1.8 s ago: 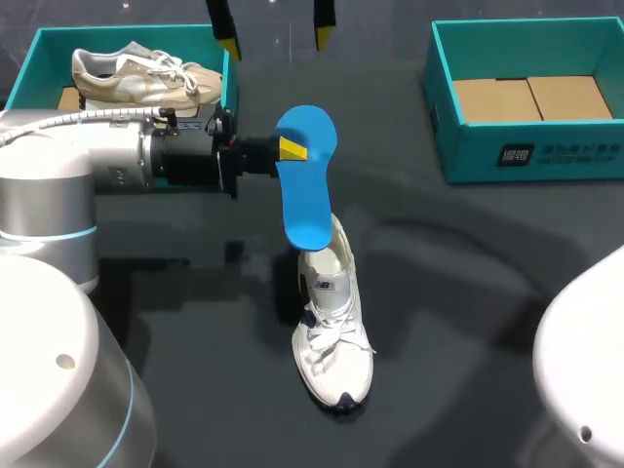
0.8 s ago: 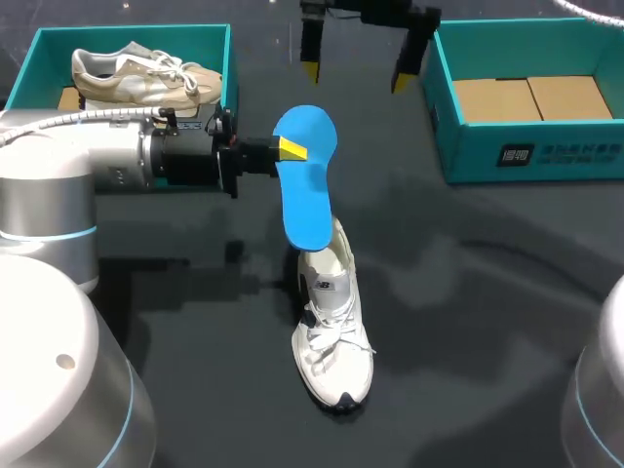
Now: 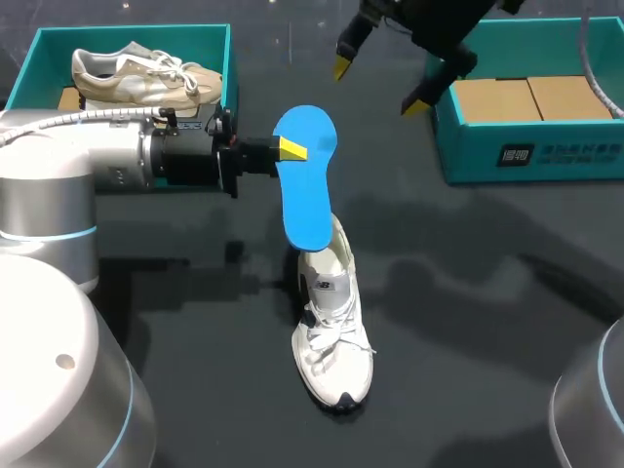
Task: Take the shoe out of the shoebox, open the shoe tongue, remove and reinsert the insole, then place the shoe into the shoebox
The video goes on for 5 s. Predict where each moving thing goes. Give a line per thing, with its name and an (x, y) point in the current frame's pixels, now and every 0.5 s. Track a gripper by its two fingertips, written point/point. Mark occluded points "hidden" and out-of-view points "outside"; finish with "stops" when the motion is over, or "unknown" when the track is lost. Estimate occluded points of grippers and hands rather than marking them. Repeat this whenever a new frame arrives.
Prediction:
blue and black insole: (306, 175) (306, 175) (306, 175) (306, 175) (306, 175) (299, 161) (292, 140) (289, 115) (282, 107) (280, 105) (287, 115)
robot's left gripper: (306, 159)/(306, 156) (306, 159)/(306, 156) (306, 159)/(306, 156) (306, 159)/(306, 156) (306, 159)/(306, 156) (301, 149)/(301, 147) (291, 137)/(291, 136) (291, 121)/(290, 122) (288, 120)/(288, 122) (286, 118)/(286, 121) (285, 123)/(285, 127)
robot's right gripper: (337, 79)/(395, 110) (352, 85)/(400, 123) (361, 98)/(397, 143) (359, 106)/(381, 153) (363, 113)/(374, 159) (361, 119)/(368, 162) (361, 118)/(366, 160) (365, 120)/(368, 161) stops

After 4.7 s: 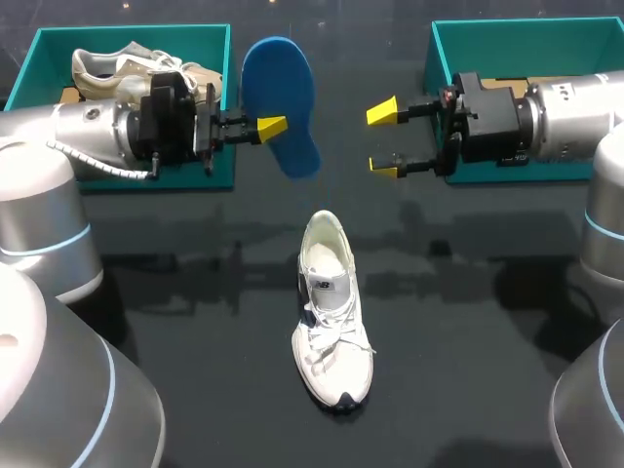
blue and black insole: (281, 105) (291, 121) (300, 136) (310, 145) (319, 143) (326, 143) (333, 144) (336, 145) (345, 143) (352, 141) (361, 132)
robot's left gripper: (286, 118)/(286, 121) (288, 129)/(289, 133) (298, 138)/(298, 142) (310, 142)/(310, 145) (318, 139)/(318, 142) (326, 138)/(325, 140) (332, 140)/(332, 142) (334, 140)/(333, 143) (317, 131)/(315, 164) (296, 115)/(288, 173) (274, 107)/(261, 166)
robot's right gripper: (366, 121)/(369, 162) (367, 121)/(369, 162) (362, 121)/(367, 164) (348, 130)/(357, 172) (332, 139)/(341, 172) (327, 150)/(331, 168) (326, 154)/(329, 166) (329, 160)/(330, 162) (341, 158)/(341, 160) (347, 157)/(347, 159) (359, 145)/(359, 147)

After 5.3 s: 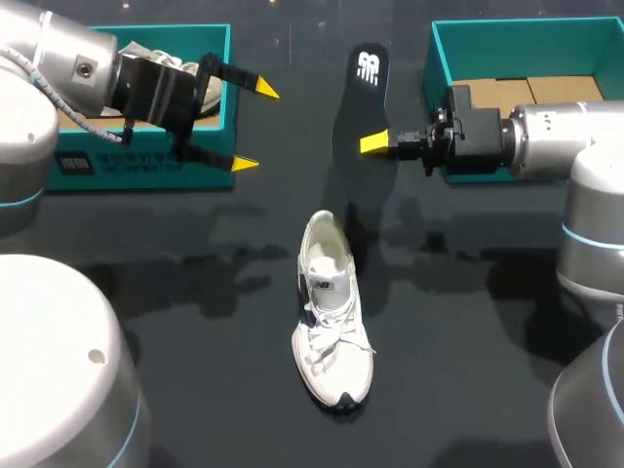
blue and black insole: (365, 134) (358, 134) (356, 133) (349, 139) (345, 143) (341, 151) (338, 158) (339, 164) (339, 170) (339, 171) (335, 173)
robot's left gripper: (274, 103)/(257, 161) (262, 133)/(249, 189) (251, 150)/(241, 206) (255, 183)/(249, 229) (262, 199)/(254, 242) (270, 213)/(258, 258) (279, 223)/(269, 268) (286, 228)/(278, 272) (288, 233)/(280, 276) stops
robot's right gripper: (360, 148)/(360, 149) (355, 147)/(355, 148) (357, 149)/(357, 151) (341, 161)/(341, 162) (339, 166)/(340, 167) (331, 182)/(331, 182) (332, 190)/(332, 190) (331, 198)/(332, 198) (330, 201)/(330, 201) stops

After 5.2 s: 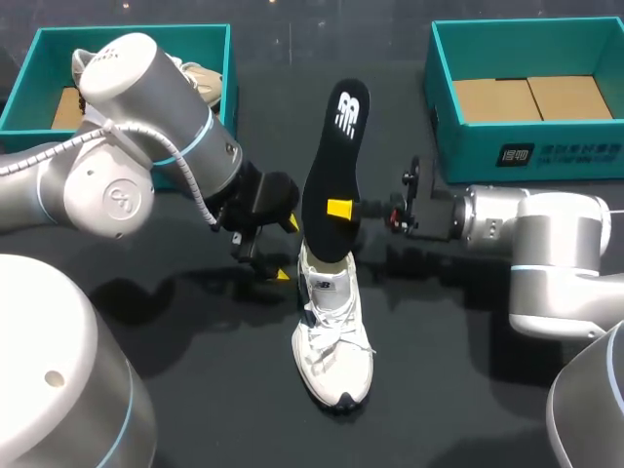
blue and black insole: (333, 175) (331, 181) (331, 188) (332, 199) (333, 214) (333, 228) (330, 228) stops
robot's right gripper: (327, 207)/(327, 207) (324, 214)/(325, 213) (324, 219)/(324, 218) (325, 229)/(325, 228) (325, 247)/(326, 246) (325, 262)/(325, 261) (321, 264)/(322, 263) (319, 257)/(320, 254) (321, 249)/(322, 246) (321, 237)/(322, 233) (317, 222)/(317, 222)

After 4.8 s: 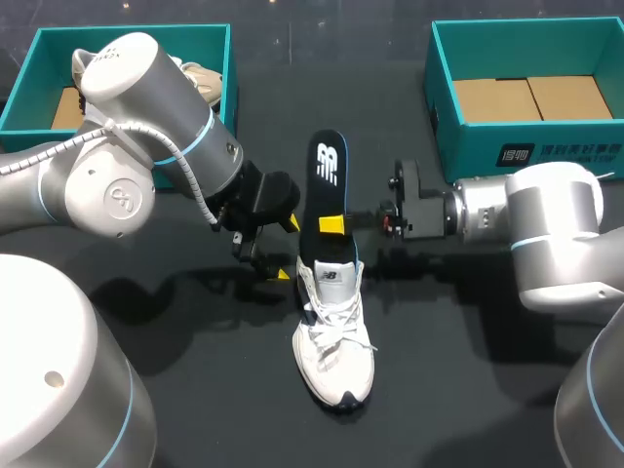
blue and black insole: (328, 222) (328, 228) (328, 248) (327, 252) (327, 251) (329, 251) (330, 273) (330, 274) (330, 274) (331, 290) (331, 295)
robot's right gripper: (318, 226)/(319, 223) (318, 230)/(318, 229) (317, 253)/(317, 253) (315, 258)/(315, 257) (313, 241)/(313, 238) (315, 228)/(314, 227) (315, 255)/(315, 255) (312, 251)/(312, 247) (316, 227)/(316, 226) (316, 247)/(316, 247) (313, 259)/(313, 258)

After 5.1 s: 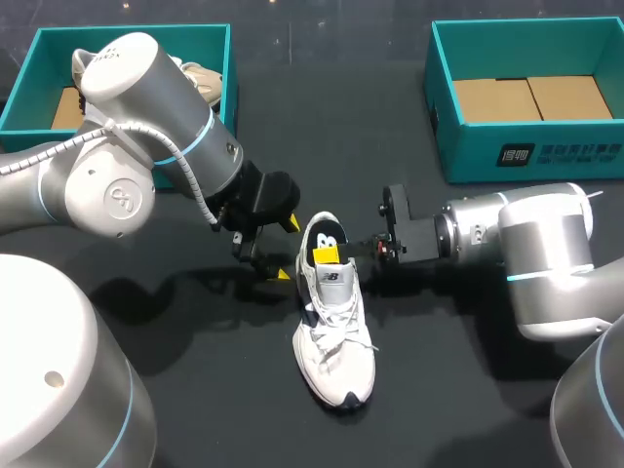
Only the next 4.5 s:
blue and black insole: (331, 295) (331, 295) (331, 299) (331, 307) (331, 309) (331, 310) (331, 310) (331, 308) stops
robot's left gripper: (292, 235)/(284, 278) (292, 235)/(284, 278) (292, 235)/(284, 278) (292, 235)/(284, 278) (292, 235)/(284, 278) (292, 235)/(284, 278) (292, 235)/(284, 278) (292, 235)/(284, 278) (293, 231)/(284, 275) (281, 222)/(267, 265)
robot's right gripper: (313, 258)/(313, 257) (316, 243)/(316, 241) (317, 237)/(317, 237) (316, 257)/(316, 256) (317, 246)/(321, 243) (324, 236)/(325, 235) (321, 252)/(322, 252) (318, 247)/(326, 244) (326, 241)/(336, 238) (349, 235)/(361, 234)

